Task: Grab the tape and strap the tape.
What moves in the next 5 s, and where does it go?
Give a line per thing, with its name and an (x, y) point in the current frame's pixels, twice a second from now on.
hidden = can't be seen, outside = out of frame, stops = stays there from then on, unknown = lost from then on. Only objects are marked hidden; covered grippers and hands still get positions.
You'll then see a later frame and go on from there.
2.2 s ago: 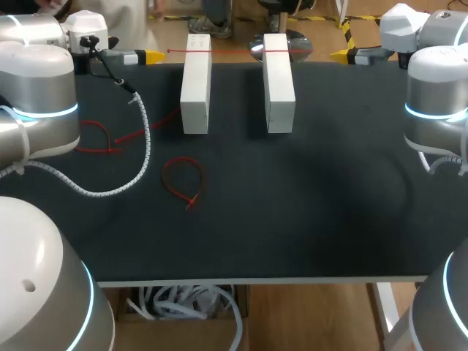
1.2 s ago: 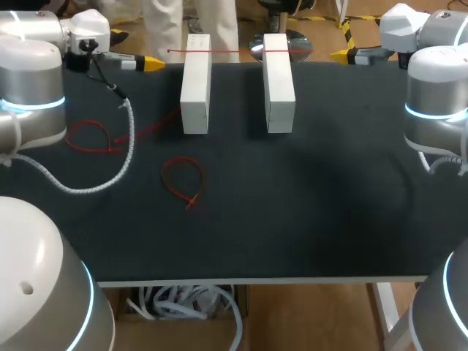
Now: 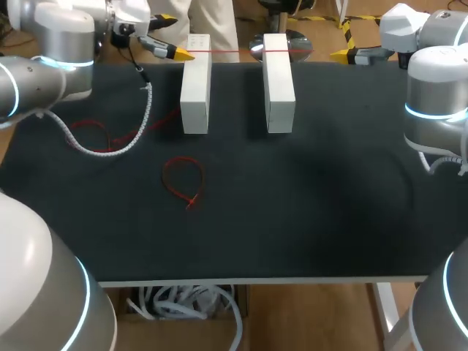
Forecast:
robot's left gripper: (184, 36) (175, 40) (176, 40) (172, 43) (167, 47) (169, 47) (170, 47) (168, 49) stops

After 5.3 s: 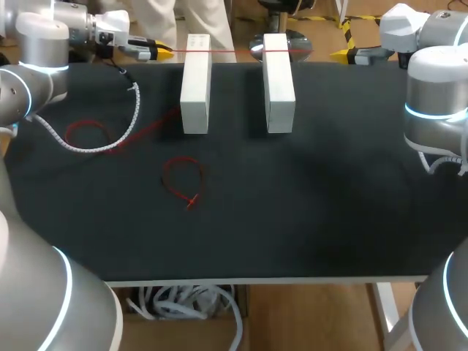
red zip tie: (240, 51) (240, 48) (237, 55) (245, 38) (249, 7) (266, 3) (271, 3) (291, 3) (287, 5) (299, 3) (292, 3)
robot's left gripper: (168, 50) (168, 50) (165, 46) (171, 13) outside outside outside outside outside outside outside

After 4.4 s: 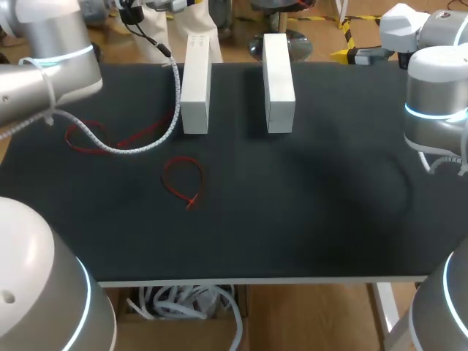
red zip tie: (301, 3) (293, 3) (285, 4) (275, 3) (269, 3) (268, 3) (269, 3) (271, 3) (277, 3) (283, 3) (285, 3)

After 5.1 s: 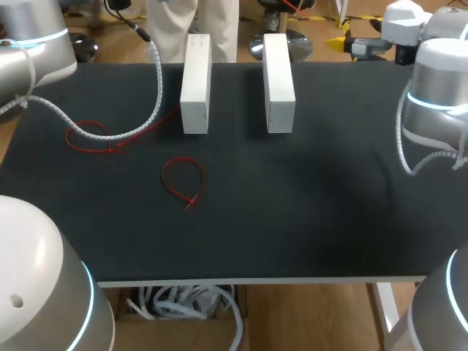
robot's right gripper: (351, 32) (350, 32) (329, 31) (328, 36) (325, 25) (324, 29) (325, 29) (322, 26) (323, 26) (326, 28) (329, 27)

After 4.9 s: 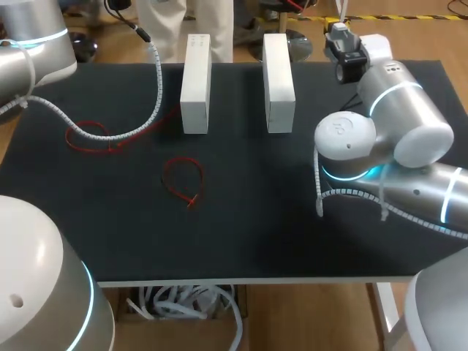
red zip tie: (290, 3) (284, 7) (282, 10) (282, 11) (273, 21) (265, 31) stops
robot's right gripper: (329, 27) (330, 25) (326, 27) (326, 28) (326, 28) (327, 28) (321, 24) stops

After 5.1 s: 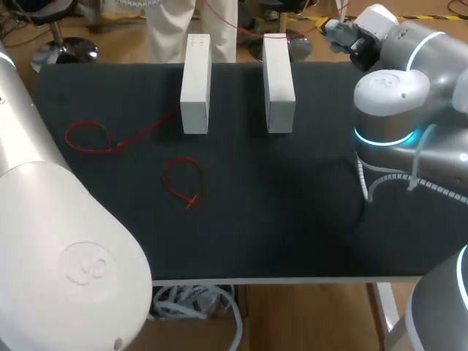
red zip tie: (263, 34) (258, 33) (256, 30) (252, 33) (249, 35) hidden hidden hidden hidden hidden hidden
robot's right gripper: (321, 26) (315, 19) (318, 10) (305, 8) (297, 3) (294, 1) (288, 2) (282, 6) (279, 0) outside outside

